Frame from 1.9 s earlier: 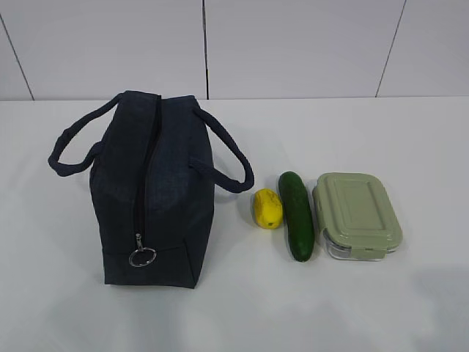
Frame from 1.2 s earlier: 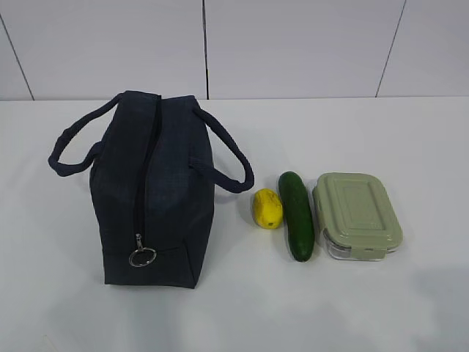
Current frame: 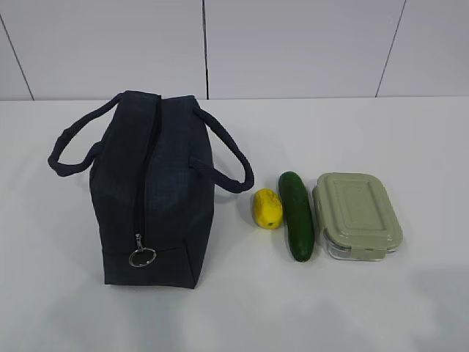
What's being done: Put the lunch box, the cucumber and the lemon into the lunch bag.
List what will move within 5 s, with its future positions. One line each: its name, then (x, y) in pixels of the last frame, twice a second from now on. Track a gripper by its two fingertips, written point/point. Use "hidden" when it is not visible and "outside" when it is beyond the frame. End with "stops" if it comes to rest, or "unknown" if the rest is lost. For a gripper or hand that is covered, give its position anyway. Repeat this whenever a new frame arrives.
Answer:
robot's right gripper: outside outside (428, 240)/(447, 245) (353, 193)/(366, 203) (386, 179)/(396, 192) (396, 198)/(408, 207) (388, 202)/(406, 217) (397, 191)/(415, 207) (396, 193)/(411, 211) (379, 198)/(394, 214) (378, 200)/(393, 216)

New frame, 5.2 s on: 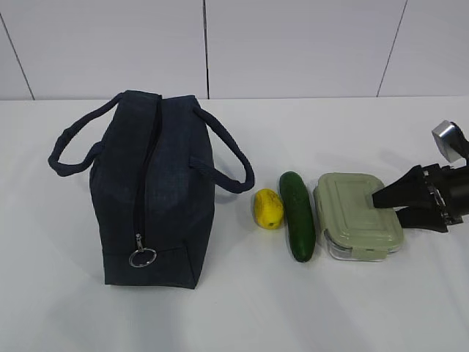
navy lunch bag: (152, 189) (152, 189) (152, 189) (152, 189) (152, 189) (152, 189) (152, 189) (149, 187) (146, 185) (143, 184) (134, 176)
green-lidded lunch box: (358, 216) (355, 216) (352, 216) (347, 216) stops
green cucumber: (297, 216) (295, 217) (293, 217) (290, 218) (289, 218) stops
yellow lemon: (268, 208) (268, 208) (267, 208) (263, 209) (261, 209) stops
robot's left gripper: outside outside outside outside outside outside outside (51, 153)/(75, 152) (95, 167)/(118, 167) (97, 168)/(99, 168) (55, 120)/(57, 121)
robot's right gripper: (375, 206)/(389, 223) (361, 212)/(375, 229) (359, 215)/(372, 229) (362, 212)/(371, 221) stops

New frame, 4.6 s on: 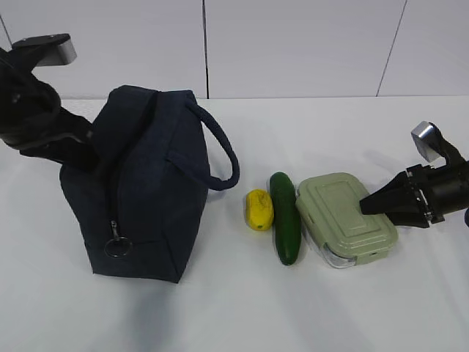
navy lunch bag: (143, 183) (133, 175) (123, 166) (118, 164) (117, 164) (116, 164) (116, 164) (116, 164) (136, 170) (131, 169) (116, 170)
green-lidded lunch box: (347, 219) (347, 219) (347, 219) (345, 207) (336, 201) (335, 171) (310, 139) (256, 111) (237, 100) (228, 127) (218, 152)
robot's left gripper: (94, 164)/(95, 165) (56, 116)/(58, 117) (76, 127)/(78, 128) (74, 127)/(76, 128) (73, 127)/(75, 127) (73, 127)/(75, 127) (73, 127)/(75, 127) (73, 127)/(75, 127) (94, 132)/(96, 133) (115, 133)/(117, 133) (127, 131)/(129, 132)
robot's right gripper: (363, 214)/(372, 223) (363, 214)/(372, 223) (362, 211)/(371, 221) (361, 201)/(370, 213) (354, 191)/(363, 205) (350, 161)/(359, 175) (329, 128)/(339, 143) (268, 98)/(278, 115) (254, 84)/(263, 102) (246, 108)/(255, 125) (233, 142)/(242, 157)

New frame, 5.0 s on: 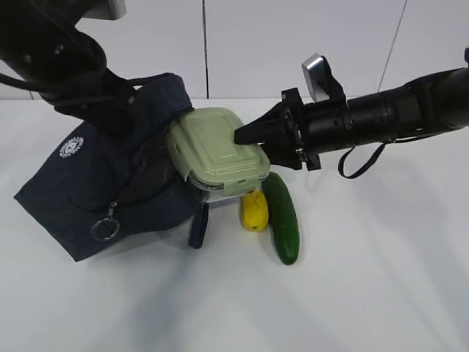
navy lunch bag: (115, 170) (122, 173) (127, 176) (125, 178) (124, 179) stops
green-lidded lunch box: (218, 154) (191, 157) (165, 166) (147, 180) (137, 179) (130, 190) stops
robot's left gripper: (129, 131)/(130, 132) (134, 133)/(136, 133) (144, 145)/(146, 145) (155, 151)/(157, 151) (156, 159)/(158, 160) (158, 165)/(160, 166) (156, 168)/(158, 168) (155, 168)/(157, 169) (152, 170)/(154, 171) stops
robot's right gripper: (232, 140)/(242, 155) (197, 136)/(208, 150) (171, 150)/(183, 163) (156, 168)/(169, 181) (151, 166)/(164, 179) (148, 166)/(162, 182) (203, 141)/(213, 158) (258, 134)/(274, 144) (263, 174)/(287, 174) (262, 190)/(287, 191) (257, 196)/(276, 198)

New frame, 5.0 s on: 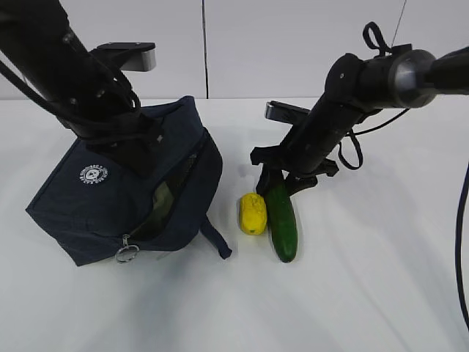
navy lunch bag: (125, 183) (125, 183) (125, 181) (130, 179) (138, 177) (140, 178) (141, 180) stops
green-lidded lunch box: (129, 192) (129, 192) (129, 192) (139, 192) (143, 194) (144, 194) stops
green cucumber: (281, 216) (282, 182) (254, 163) (220, 195) (187, 181) (180, 180) (174, 171) (177, 164) stops
robot's left gripper: (150, 172)/(152, 173) (149, 173)/(151, 174) (149, 170)/(151, 170) (160, 164)/(162, 164) (164, 161)/(166, 161) (167, 159)/(169, 159) (167, 162)/(169, 162) stops
robot's right gripper: (257, 196)/(276, 198) (258, 163)/(273, 163) (227, 142)/(242, 146) (190, 165)/(201, 172) (165, 137)/(174, 147) (157, 130)/(168, 141) (149, 144)/(165, 168) (194, 131)/(205, 156) (233, 146)/(250, 162) (258, 194)/(284, 201) (240, 211)/(271, 210)

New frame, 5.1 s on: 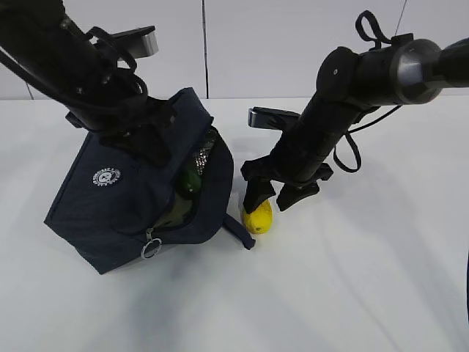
green cucumber: (177, 166) (177, 166) (177, 166) (179, 174) (180, 179) (178, 180) stops
yellow lemon: (257, 213) (258, 213) (259, 212) (237, 180) (214, 159) (192, 155) hidden hidden hidden hidden hidden
robot's right gripper: (244, 212)/(273, 210) (245, 215)/(267, 213) (247, 220)/(266, 218) (241, 186)/(257, 185) (207, 163)/(222, 167) (176, 156)/(190, 165) (166, 161)/(182, 171) (194, 149)/(207, 162) (218, 168)/(233, 177) (217, 171)/(232, 179) (204, 190)/(220, 200)

